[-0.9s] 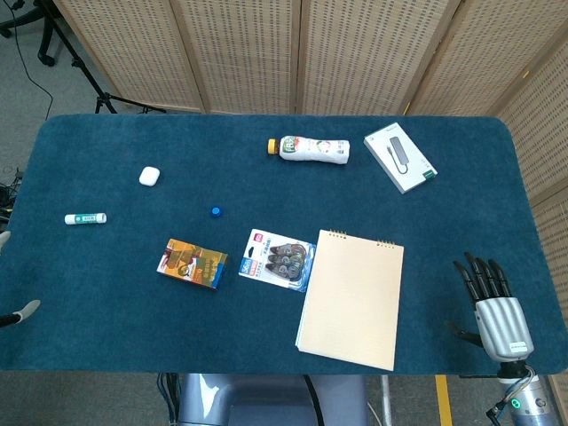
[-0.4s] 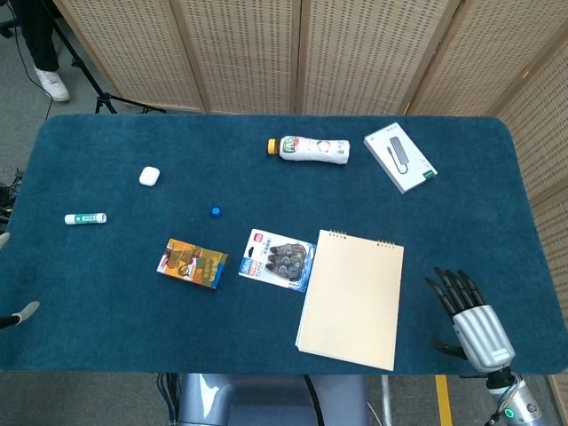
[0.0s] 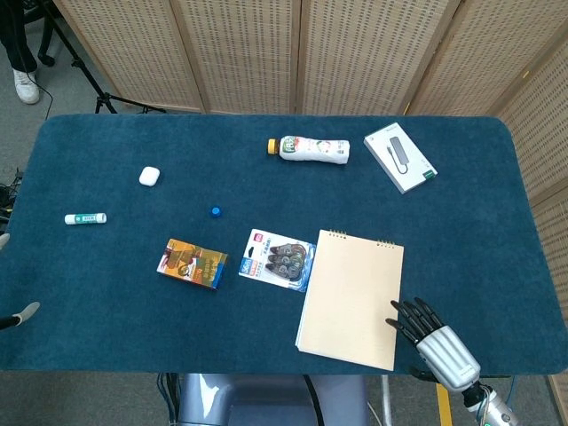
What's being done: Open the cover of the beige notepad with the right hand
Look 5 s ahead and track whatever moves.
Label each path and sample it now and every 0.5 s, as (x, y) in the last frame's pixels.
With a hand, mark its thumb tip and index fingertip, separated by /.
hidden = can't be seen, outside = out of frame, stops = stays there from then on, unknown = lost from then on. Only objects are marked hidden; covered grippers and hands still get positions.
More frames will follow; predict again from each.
beige spiral notepad: (352, 299) (352, 299) (352, 299) (352, 298) (351, 296) (346, 287) (342, 280) (338, 275) (335, 271) stops
correction tape blister pack: (278, 260) (278, 260) (278, 260) (278, 260) (277, 260) (272, 256) (268, 253) (265, 251) (263, 249) stops
right robot hand: (409, 368)/(386, 320) (402, 370)/(389, 340) (396, 372)/(382, 346) (390, 368)/(376, 344) (387, 364)/(373, 340) (385, 355)/(372, 335) (379, 344)/(369, 324) (372, 339)/(362, 319) (368, 333)/(358, 315) (367, 330)/(359, 313) (368, 328)/(362, 313)

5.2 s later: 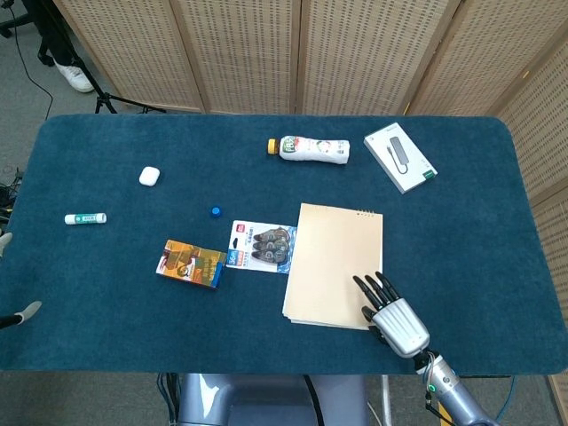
beige spiral notepad: (335, 267) (336, 269) (341, 278) (348, 297) (355, 310) (356, 317) (355, 315) (355, 306) (359, 281) (364, 261) (362, 260)
right robot hand: (369, 327)/(364, 311) (370, 329)/(366, 315) (375, 341)/(370, 328) (380, 361)/(373, 353) (387, 379)/(381, 376) (387, 380)/(380, 375) (384, 326)/(380, 318) (389, 250)/(391, 243) (406, 194)/(410, 187) (417, 167)/(431, 141) (411, 193)/(430, 132)

